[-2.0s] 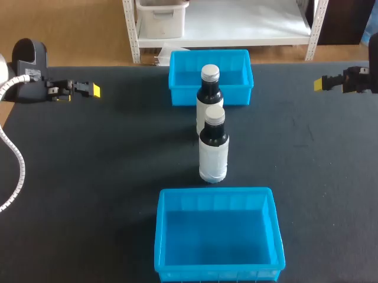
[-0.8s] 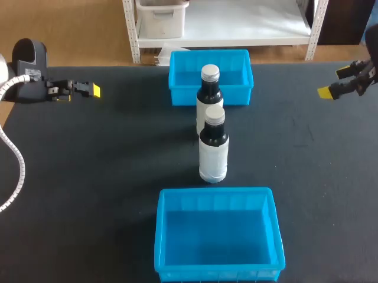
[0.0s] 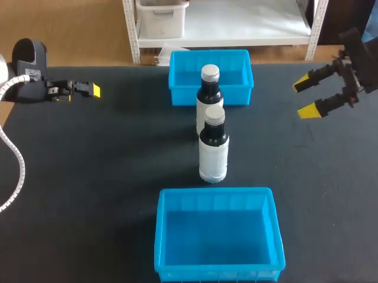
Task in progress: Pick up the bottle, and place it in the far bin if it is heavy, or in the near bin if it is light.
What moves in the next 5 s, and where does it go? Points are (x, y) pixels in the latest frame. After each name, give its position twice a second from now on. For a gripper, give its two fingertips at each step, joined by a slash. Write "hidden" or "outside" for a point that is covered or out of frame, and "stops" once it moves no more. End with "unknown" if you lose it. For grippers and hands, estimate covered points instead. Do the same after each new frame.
dark bottle with white label: (214, 147) (214, 147) (214, 147) (214, 147) (214, 147) (214, 147) (214, 149) (218, 139) (234, 123) (260, 112) (283, 104)
robot's right gripper: (299, 113)/(295, 90) (259, 129)/(257, 102) (239, 143)/(235, 116) (222, 146)/(219, 120) (212, 146)/(210, 120) (209, 142)/(207, 120) (208, 137)/(207, 125) (210, 129)/(210, 116) (228, 107)/(228, 94) (252, 98)/(253, 85) (280, 89)/(282, 77)

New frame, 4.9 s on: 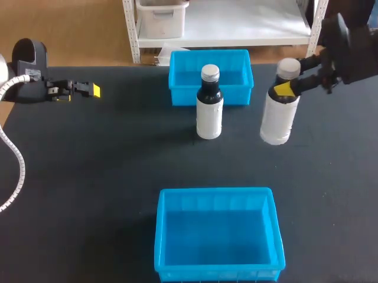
dark bottle with white label: (281, 105) (290, 102) (287, 96) (276, 98) (252, 120) (232, 144) (217, 165) (205, 182) (195, 195) (191, 200) (191, 202)
robot's right gripper: (277, 90)/(279, 77) (287, 87)/(289, 74) (284, 80)/(286, 67) (274, 79)/(274, 66) (245, 104)/(244, 89) (224, 126)/(221, 109) (211, 154)/(205, 136) (200, 173)/(192, 155) (191, 187)/(181, 170) (187, 193)/(177, 177) (188, 196)/(177, 180)

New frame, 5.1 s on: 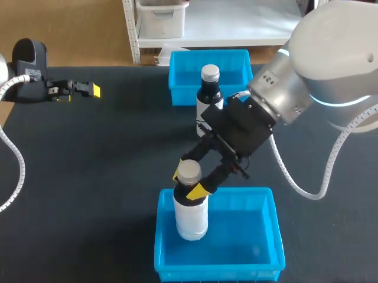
dark bottle with white label: (210, 105) (210, 105) (210, 105) (210, 105) (210, 105) (210, 105) (210, 105) (210, 105) (210, 105) (210, 104) (217, 94)
robot's right gripper: (187, 196)/(176, 181) (190, 202)/(174, 179) (198, 200)/(178, 169) (234, 153)/(225, 126) (257, 112)/(256, 87) (238, 98)/(239, 75) (218, 98)/(216, 76) (208, 97)/(207, 76) (205, 93)/(204, 79) (204, 91)/(204, 81) (209, 85)/(209, 74)

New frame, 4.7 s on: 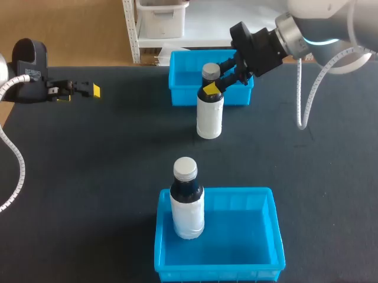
dark bottle with white label: (210, 104) (221, 88) (240, 74) (267, 66) (272, 58) (255, 47) (238, 36) (216, 40) (197, 47) (193, 54) (193, 60)
robot's right gripper: (205, 90)/(205, 81) (214, 76)/(214, 65) (236, 58)/(236, 47) (270, 52)/(270, 40) (279, 42)/(280, 31) (265, 25)/(267, 15) (235, 18)/(236, 9) (203, 26)/(204, 17) (191, 34)/(193, 25) (186, 41)/(188, 32) (187, 47)/(189, 38)

